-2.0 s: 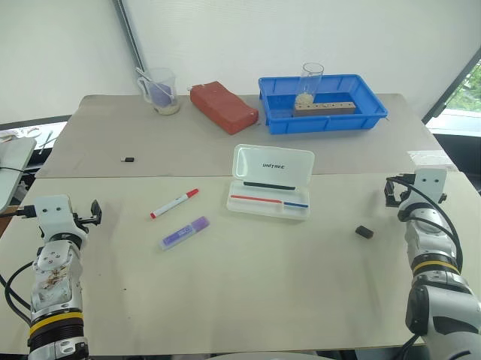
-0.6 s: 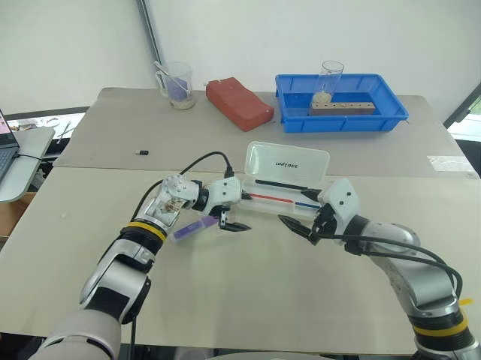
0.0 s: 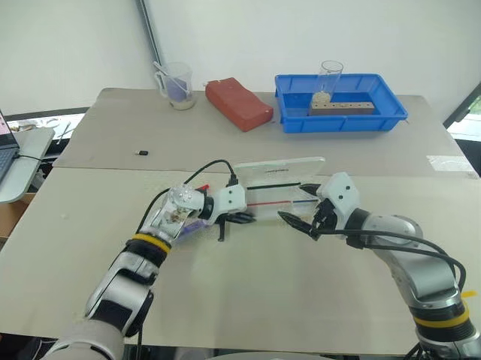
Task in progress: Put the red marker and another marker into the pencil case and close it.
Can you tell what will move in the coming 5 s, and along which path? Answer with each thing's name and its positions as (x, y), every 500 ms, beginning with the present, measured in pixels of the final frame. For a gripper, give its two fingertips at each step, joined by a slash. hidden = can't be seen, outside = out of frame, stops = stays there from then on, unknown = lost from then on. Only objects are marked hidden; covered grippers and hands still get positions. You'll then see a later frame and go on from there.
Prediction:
translucent white pencil case: (280, 189) (274, 210) stops
white marker with red cap: (186, 199) (186, 199) (186, 199) (186, 199) (189, 198) (185, 194) (213, 161) (232, 184) (252, 207) (268, 226) (270, 225)
purple highlighter marker: (195, 227) hidden (195, 226) (195, 226) (197, 226) (197, 226) (197, 226) (195, 227) (193, 227) (191, 228) (193, 215)
left gripper: (256, 220)/(255, 215) (251, 248)/(250, 242) (244, 246)/(241, 236) (211, 222)/(200, 205) (182, 206)/(165, 187) (177, 203)/(174, 199) (195, 176)/(192, 168) (210, 190)/(206, 173) (224, 204)/(219, 178) (220, 218)/(211, 186) (201, 217)/(194, 197)
right gripper: (277, 211)/(298, 187) (278, 235)/(292, 205) (275, 237)/(288, 205) (261, 217)/(275, 183) (242, 196)/(256, 158) (239, 196)/(253, 160) (275, 230)/(286, 197) (277, 230)/(288, 198) (279, 230)/(291, 198) (274, 227)/(288, 195) (271, 232)/(282, 199)

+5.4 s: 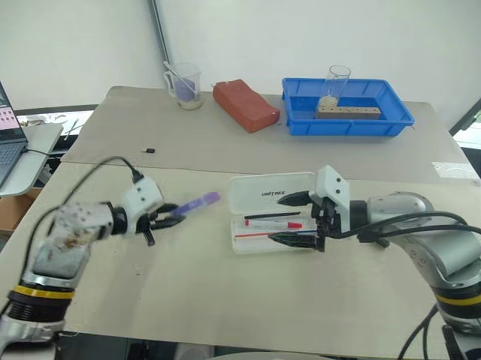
translucent white pencil case: (274, 213) (274, 213) (274, 213) (274, 213) (277, 213) (274, 213) (274, 213) (274, 213) (277, 213) (277, 215) (278, 225)
purple highlighter marker: (195, 205) (231, 212) (265, 231) (265, 238) (269, 238) (267, 238) (266, 238) (267, 238) (269, 238) (269, 238) hidden
small black eraser: (381, 241) hidden hidden hidden hidden (380, 238) (379, 238) (324, 226) (307, 239) (307, 239) hidden
left gripper: (186, 217)/(180, 206) (219, 223)/(214, 210) (252, 238)/(249, 227) (254, 256)/(251, 221) (238, 227)/(240, 188) (268, 229)/(277, 183) (274, 231)/(283, 183) (260, 237)/(269, 192) (251, 225)/(257, 188) (229, 172)/(223, 166) (247, 213)/(243, 208)
right gripper: (268, 236)/(277, 202) (286, 239)/(297, 207) (300, 244)/(311, 213) (299, 239)/(310, 209) (325, 240)/(339, 214) (362, 248)/(378, 225) (371, 242)/(377, 232) (320, 231)/(318, 221) (303, 236)/(307, 218) (293, 206)/(304, 181) (299, 222)/(307, 196)

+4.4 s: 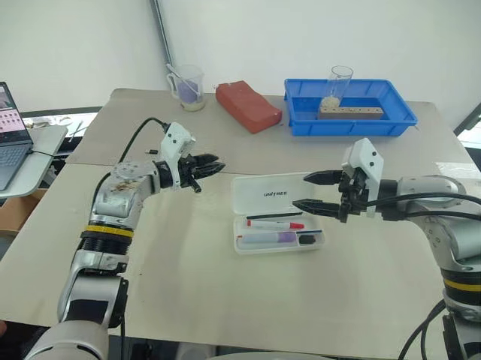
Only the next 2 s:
translucent white pencil case: (277, 213) (277, 223) (278, 231) stops
left gripper: (225, 164)/(219, 157) (243, 205)/(239, 200) (259, 236)/(257, 231) (213, 220)/(202, 201) (183, 200)/(162, 176)
right gripper: (292, 202)/(303, 178) (297, 219)/(306, 193) (298, 240)/(304, 214) (321, 210)/(334, 190) (339, 192)/(357, 176)

